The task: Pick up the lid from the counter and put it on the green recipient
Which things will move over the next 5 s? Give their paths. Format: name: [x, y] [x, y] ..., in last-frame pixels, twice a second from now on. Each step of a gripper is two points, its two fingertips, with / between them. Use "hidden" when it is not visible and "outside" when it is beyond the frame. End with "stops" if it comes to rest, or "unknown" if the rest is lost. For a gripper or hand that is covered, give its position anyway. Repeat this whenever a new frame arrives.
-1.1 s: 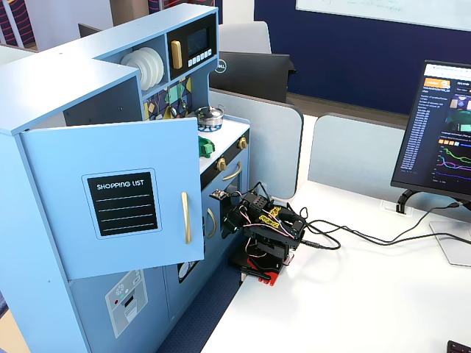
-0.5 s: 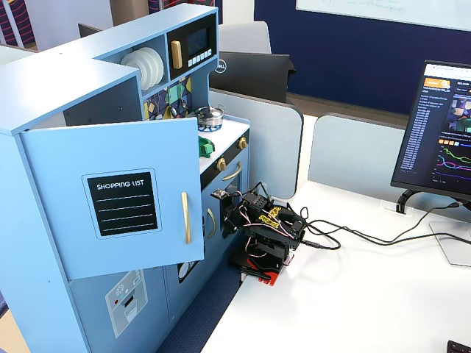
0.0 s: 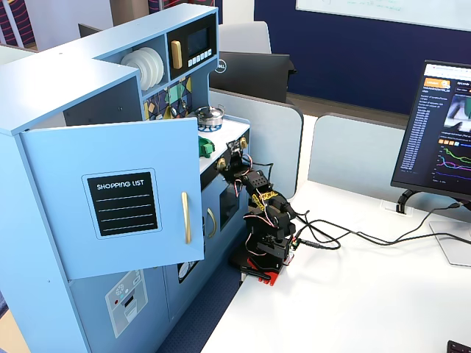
green lid: [194, 143] [194, 143] [194, 143] [194, 143] [193, 143] [191, 138] [185, 119] [168, 115] hidden hidden hidden
black robot gripper: [216, 175]/[220, 172] [203, 158]/[217, 154] [197, 156]/[212, 149] [192, 153]/[206, 145] [189, 150]/[200, 143] [190, 143]/[196, 138] [187, 125]/[193, 121] [175, 123]/[180, 119] [169, 135]/[175, 131] [167, 145]/[172, 140] [164, 148]/[173, 142]

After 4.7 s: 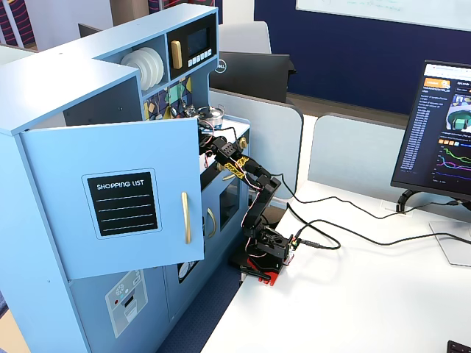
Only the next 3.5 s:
black robot gripper: [166, 147]/[171, 143] [163, 149]/[174, 142] [166, 147]/[178, 139] [174, 141]/[185, 133] [195, 176]/[206, 171] [216, 220]/[222, 217] [221, 236]/[224, 235] [221, 237]/[224, 235]

